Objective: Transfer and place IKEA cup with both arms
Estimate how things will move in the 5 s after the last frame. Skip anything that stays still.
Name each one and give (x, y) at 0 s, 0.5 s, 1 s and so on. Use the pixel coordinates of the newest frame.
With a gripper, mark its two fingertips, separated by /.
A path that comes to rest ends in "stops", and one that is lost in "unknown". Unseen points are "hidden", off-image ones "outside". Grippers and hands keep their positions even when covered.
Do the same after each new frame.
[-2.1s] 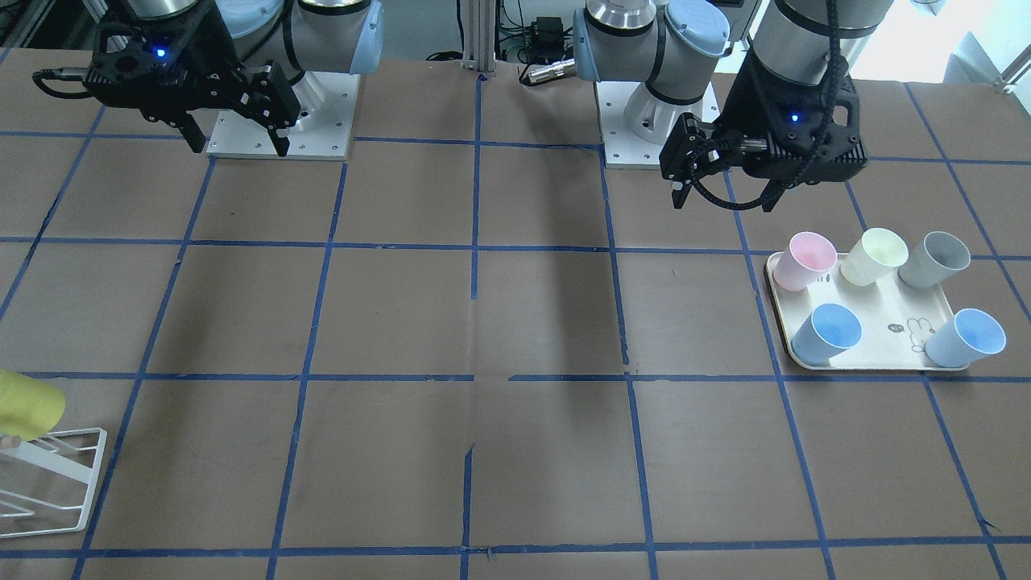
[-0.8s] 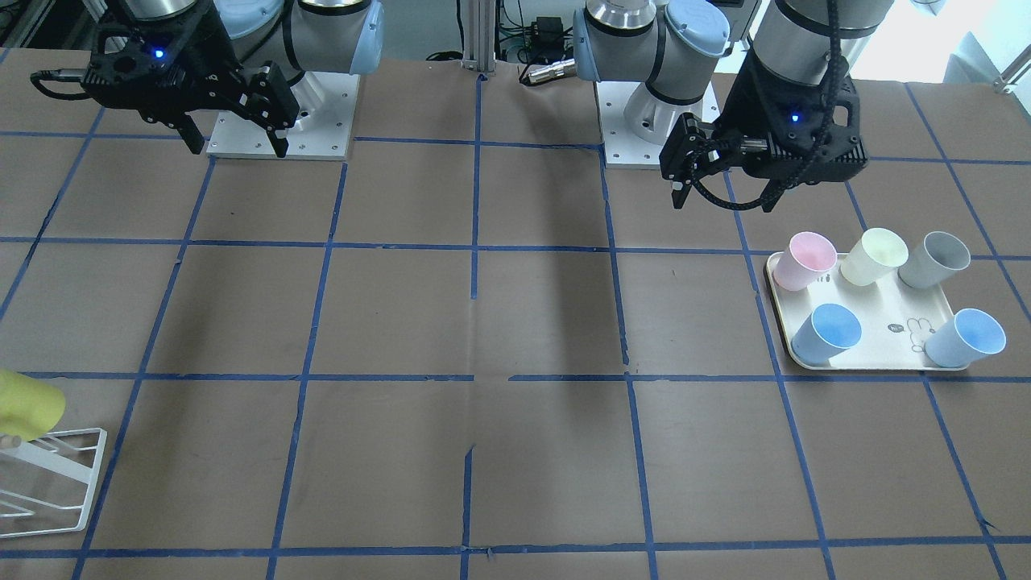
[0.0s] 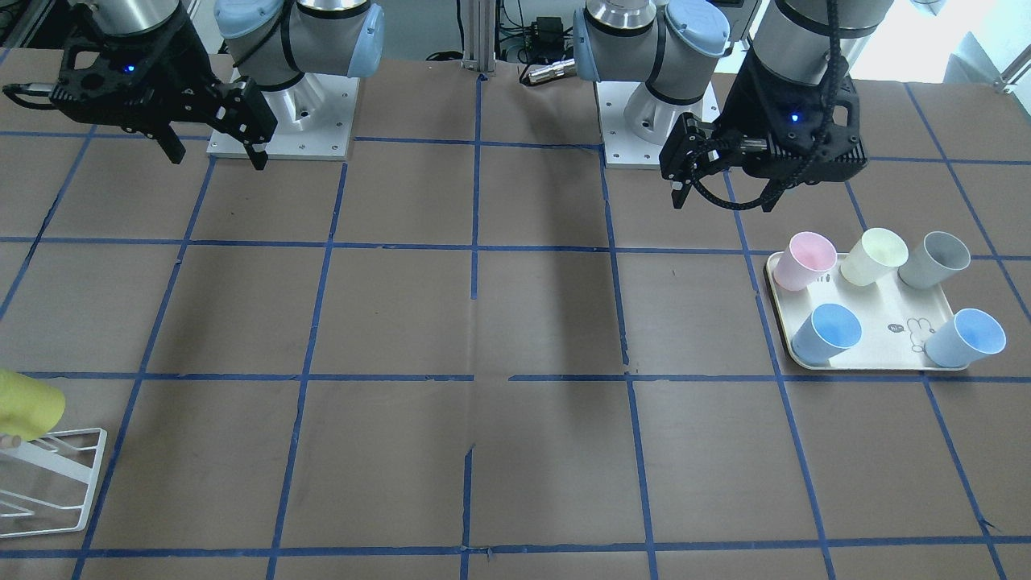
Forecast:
robot's right gripper: (261, 167)/(186, 161) (178, 210)/(103, 205) (88, 277)/(6, 284) (37, 331)/outside (33, 357)/outside (43, 371)/outside (49, 387)/outside (48, 391)/outside (46, 391)/outside (35, 392)/outside (9, 372)/outside

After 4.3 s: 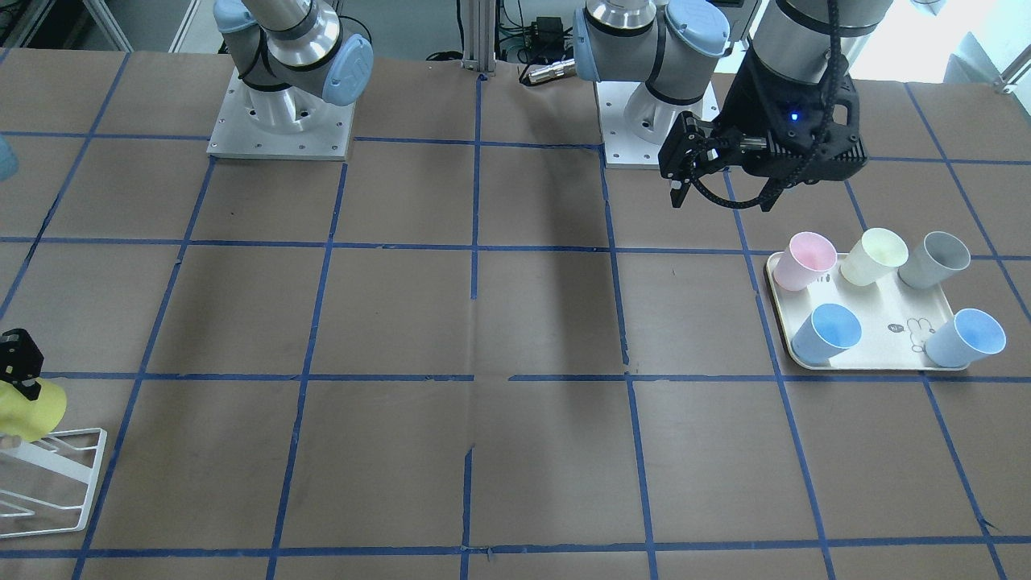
yellow plastic cup: (23, 404) hidden hidden hidden (134, 271) (307, 225) (430, 168) (489, 141) (504, 135) (515, 130) (519, 129)
robot's left gripper: (758, 206)/(678, 203) (757, 206)/(677, 203) (757, 206)/(677, 203) (754, 203)/(675, 200) (732, 203)/(659, 195) (689, 212)/(632, 194) (642, 228)/(613, 197) (603, 226)/(605, 188) (587, 208)/(595, 167) (558, 182)/(561, 139) (543, 168)/(543, 123)
robot's right gripper: (38, 393)/outside (23, 381)/outside outside outside (152, 266)/(94, 272) (336, 218)/(285, 223) (451, 157)/(410, 179) (489, 108)/(468, 140) (494, 117)/(486, 144) (497, 127)/(491, 152) (500, 125)/(495, 149)

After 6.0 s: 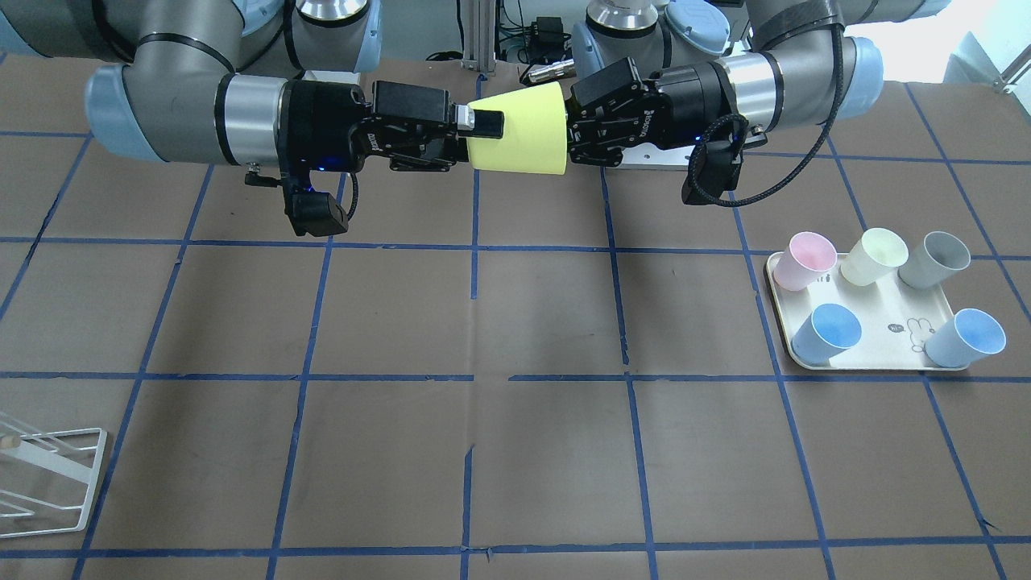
yellow plastic cup: (520, 129) (520, 130) (521, 129) (522, 124) (532, 124) (624, 171) (715, 219) (807, 257) (899, 275) (927, 292) (919, 308)
robot's left gripper: (525, 147)/(525, 122) (525, 140)/(525, 134) (527, 138)/(527, 134) (527, 135)/(527, 133) (533, 139)/(533, 137) (610, 185)/(609, 184) (725, 223)/(723, 222) (844, 254)/(842, 254) (944, 270)/(942, 270) (957, 305)/(955, 305) (947, 317)/(945, 317)
robot's right gripper: (501, 128)/(496, 150) (502, 127)/(497, 150) (499, 134)/(494, 157) (481, 144)/(477, 168) (366, 209)/(378, 221) (317, 241)/(299, 235) (267, 219)/(223, 202) (281, 201)/(215, 180) (282, 187)/(206, 178) (282, 183)/(210, 176) (286, 176)/(216, 166)

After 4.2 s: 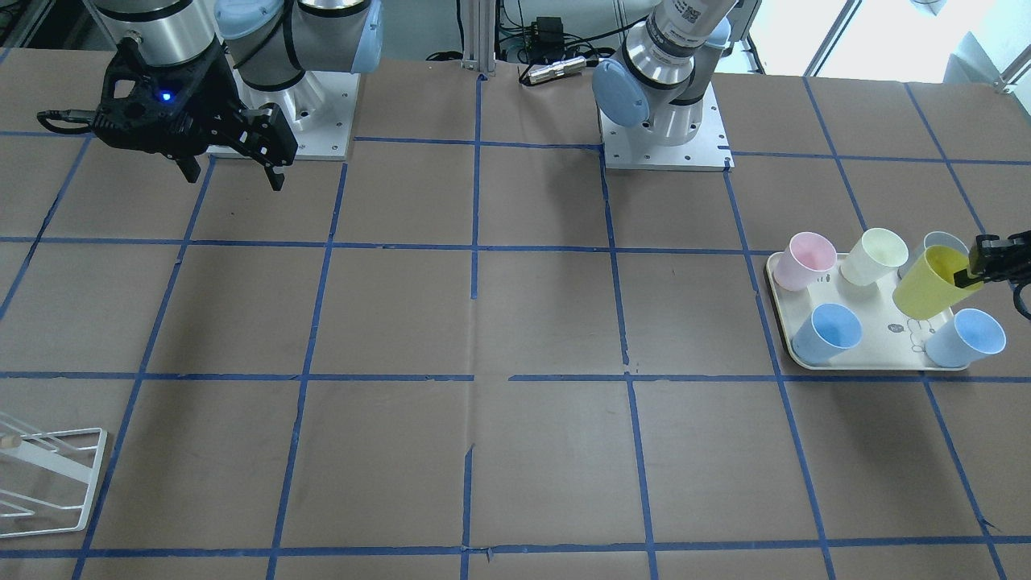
yellow plastic cup: (933, 282) (924, 298) (916, 314) (909, 324) (904, 327) (899, 331) stops
robot's left gripper: (958, 282)/(955, 281) (955, 311)/(953, 311) (942, 320)/(940, 320) (931, 326)/(929, 326) (924, 330)/(923, 330) (920, 332)/(919, 332) (918, 333)/(916, 333) (916, 335)/(915, 334) (931, 339)/(906, 331) (949, 338)/(909, 325) (971, 323)/(915, 305)
robot's right gripper: (279, 187)/(203, 180) (285, 180)/(214, 171) (285, 175)/(215, 165) (282, 173)/(211, 162) (281, 168)/(210, 158) stops

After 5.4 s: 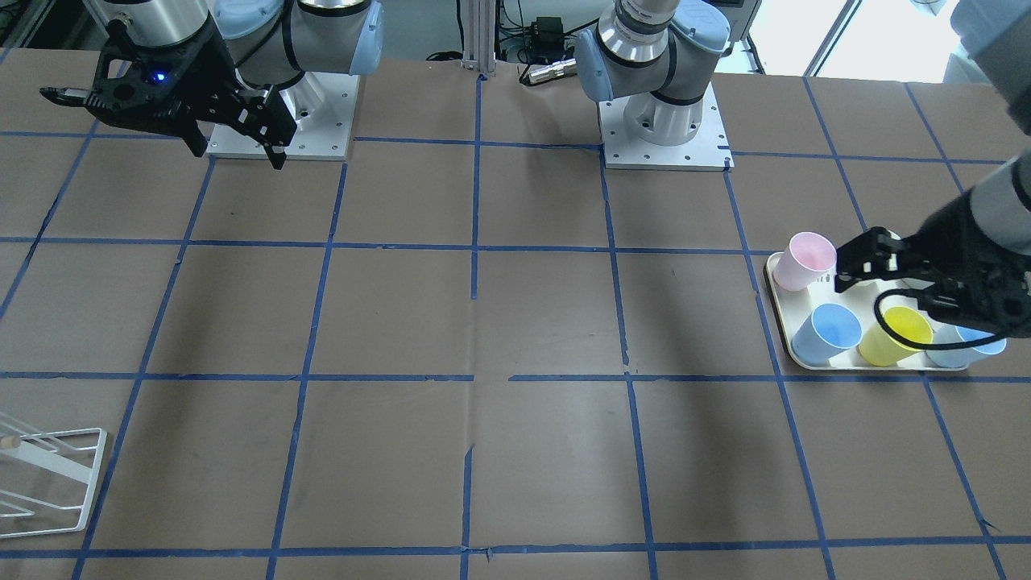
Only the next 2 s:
robot's left gripper: (919, 302)/(844, 286) (790, 237)/(708, 223) (761, 208)/(681, 199) (769, 217)/(688, 211) (767, 216)/(686, 211)

